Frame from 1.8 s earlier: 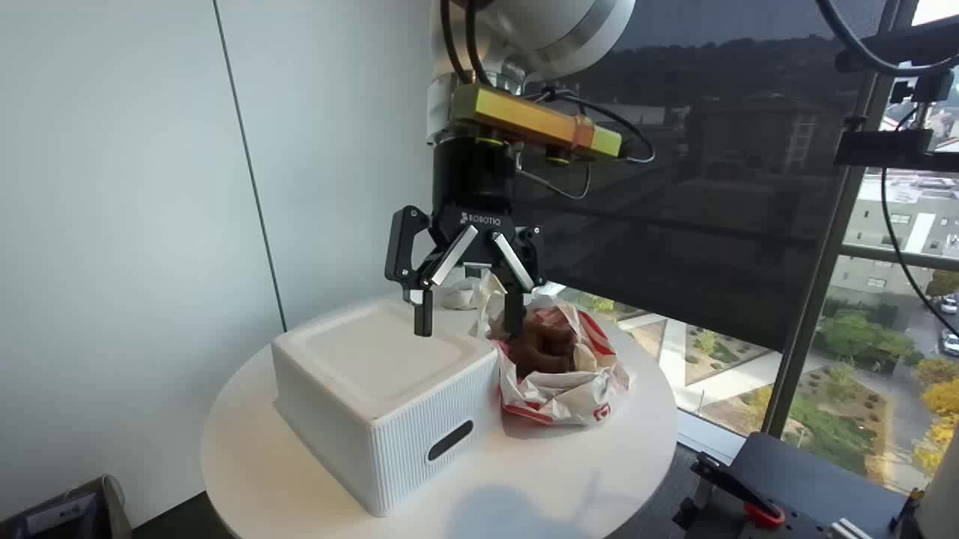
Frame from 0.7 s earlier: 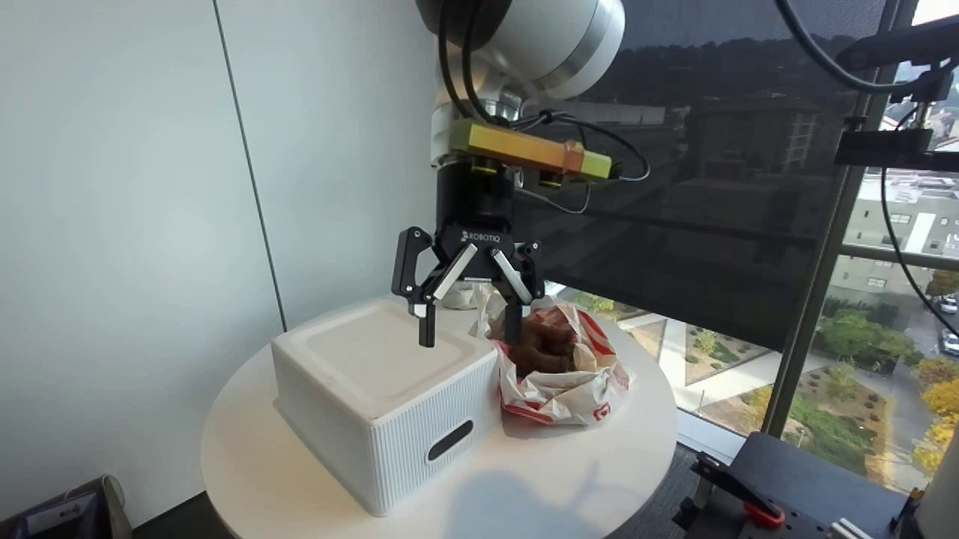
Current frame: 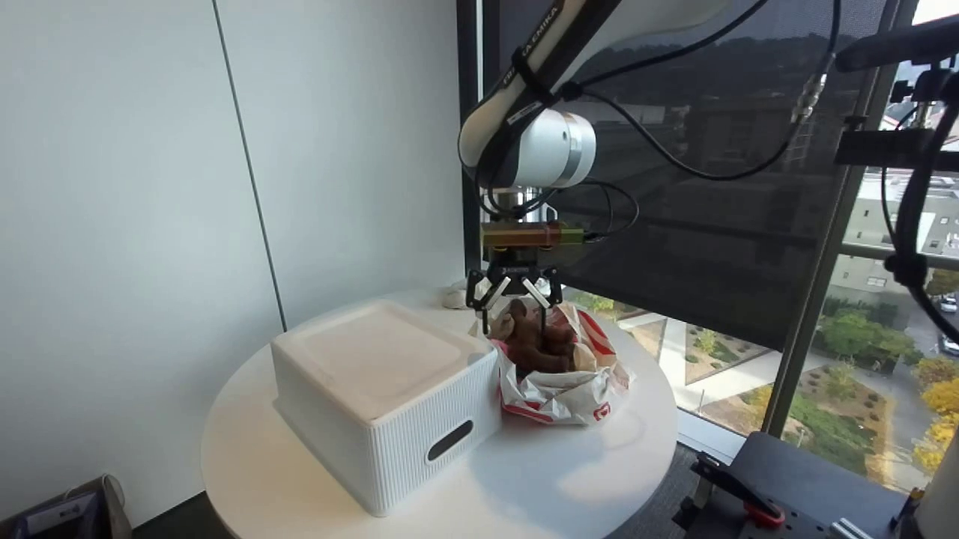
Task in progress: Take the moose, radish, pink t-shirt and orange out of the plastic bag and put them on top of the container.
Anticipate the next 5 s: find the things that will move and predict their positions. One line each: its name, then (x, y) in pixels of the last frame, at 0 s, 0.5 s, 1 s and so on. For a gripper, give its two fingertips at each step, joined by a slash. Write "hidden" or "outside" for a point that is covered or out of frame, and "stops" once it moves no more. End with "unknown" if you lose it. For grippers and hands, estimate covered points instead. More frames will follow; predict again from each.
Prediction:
brown plush moose: (536, 340) (536, 340) (536, 343) (537, 346) (532, 345) (509, 324) (486, 303) (455, 292) (410, 301) (364, 311) (361, 315)
gripper: (541, 330)/(489, 333) (546, 322)/(501, 323) (556, 335)/(516, 338) (545, 345)/(521, 346) (536, 356)/(529, 356) (547, 330)/(541, 331) (539, 288)/(532, 291) (439, 292)/(431, 294) (378, 305)/(371, 307) (364, 303)/(349, 308) (400, 275)/(364, 288)

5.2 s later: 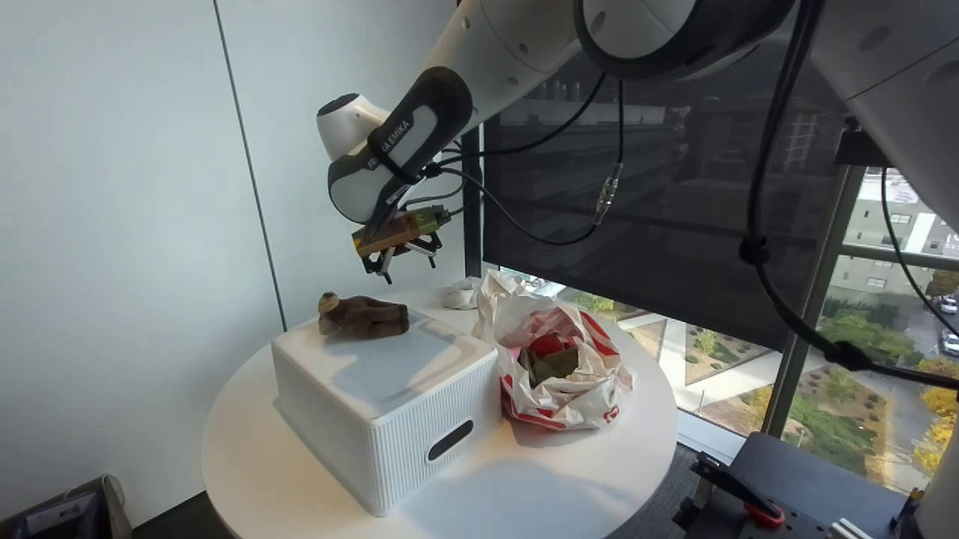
red plush radish with green leaves: (550, 358) (550, 358) (550, 358) (550, 358) (547, 360) (547, 362) (555, 356) (575, 322) (562, 274) (486, 261) (398, 293)
gripper: (431, 264)/(391, 279) (523, 258)/(482, 273) (566, 320)/(523, 330) (557, 363)/(517, 364) (560, 355)/(525, 354) (554, 362)/(539, 361) (548, 355)/(544, 355) (577, 322)/(573, 324) (564, 251)/(560, 254) (485, 240)/(480, 242) (394, 284)/(388, 285)

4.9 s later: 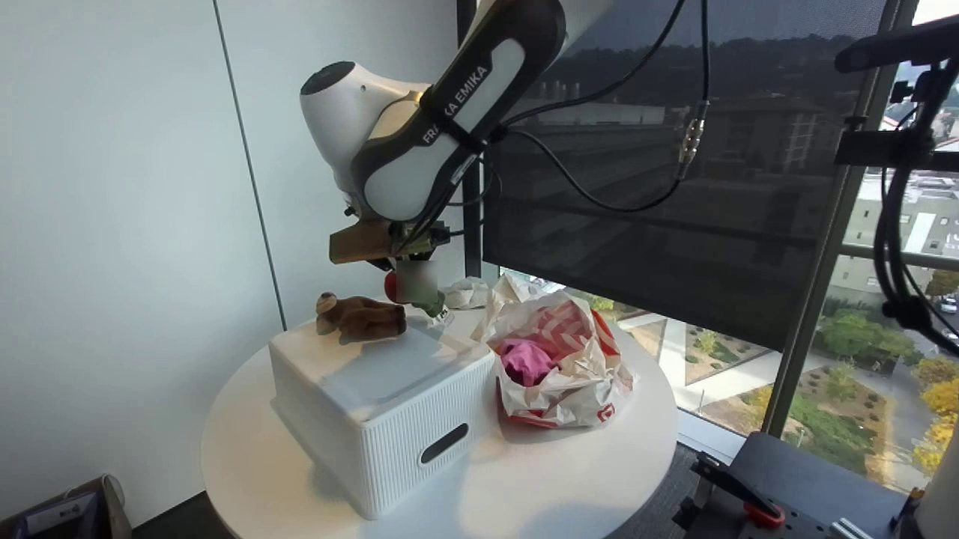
red plush radish with green leaves: (414, 284) (358, 314) (352, 324) (354, 322) (360, 311) stops
pink t-shirt: (527, 361) (527, 361) (527, 361) (527, 361) (527, 361) (527, 361) (527, 361) (527, 363) (527, 367) (530, 362) (543, 346)
gripper: (417, 276)/(411, 277) (345, 304)/(339, 304) (338, 321)/(310, 319) (386, 299)/(337, 298) (454, 281)/(408, 286) (513, 291)/(468, 299) (561, 325)/(518, 334) (553, 368)/(511, 369) (546, 374)/(512, 373) (527, 370)/(517, 370) (540, 315)/(534, 316)

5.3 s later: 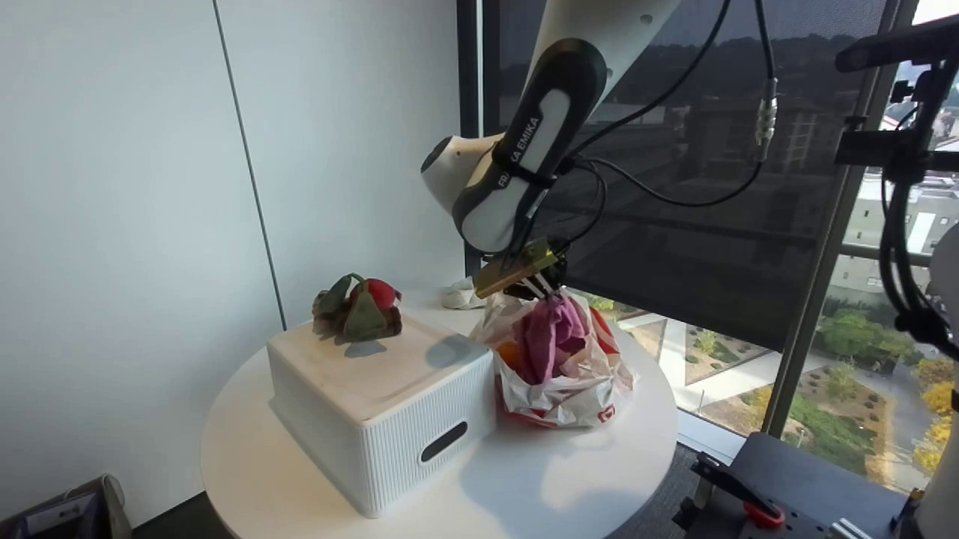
pink t-shirt: (550, 338) (525, 313) (501, 287) (443, 261) (388, 256) (364, 275) (360, 302) (356, 323) stops
gripper: (560, 300)/(555, 302) (537, 258)/(531, 261) (483, 217)/(478, 218) (419, 188)/(414, 188) (364, 159)/(358, 156) (323, 226)/(317, 224) (335, 315)/(329, 314) (349, 349)/(333, 348) (392, 308)/(347, 306) (467, 272)/(421, 273) (519, 278)/(473, 279)

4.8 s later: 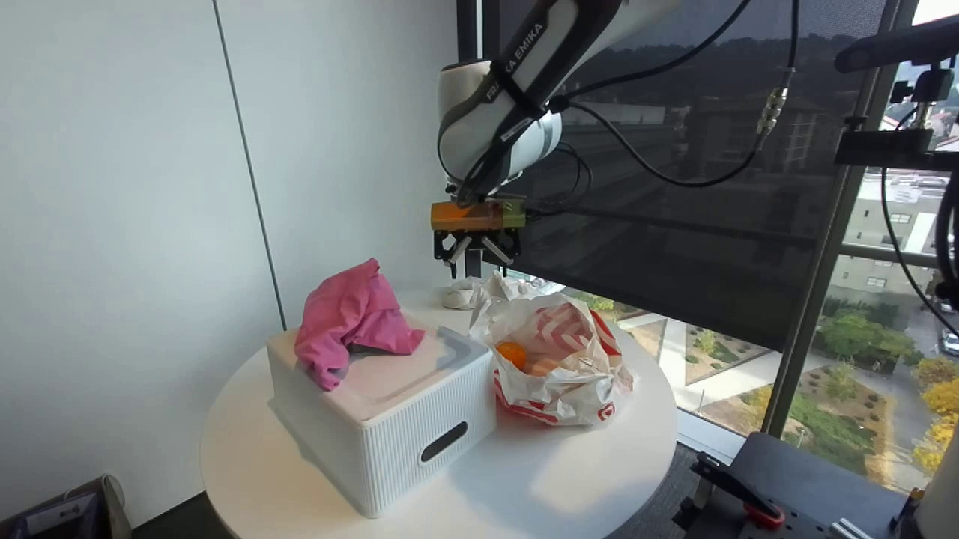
orange fruit: (508, 358) (508, 358) (508, 358) (508, 358) (508, 358) hidden hidden hidden (505, 304) (463, 320) (402, 343)
gripper: (502, 273)/(455, 275) (539, 291)/(494, 291) (557, 310)/(512, 307) (552, 343)/(511, 341) (540, 354)/(504, 350) (532, 360)/(497, 353) (531, 360)/(502, 353) (522, 338)/(489, 339) (531, 305)/(492, 320) (492, 317)/(450, 333) (425, 341)/(382, 353)

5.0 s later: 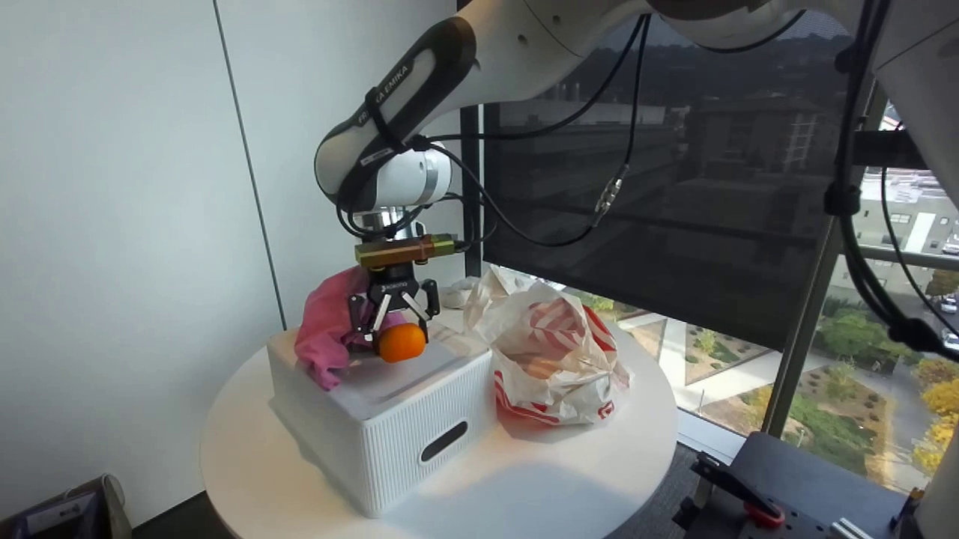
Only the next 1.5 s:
gripper: (425, 341)/(382, 353) (425, 339)/(378, 353) (428, 341)/(378, 351) (452, 317)/(403, 321)

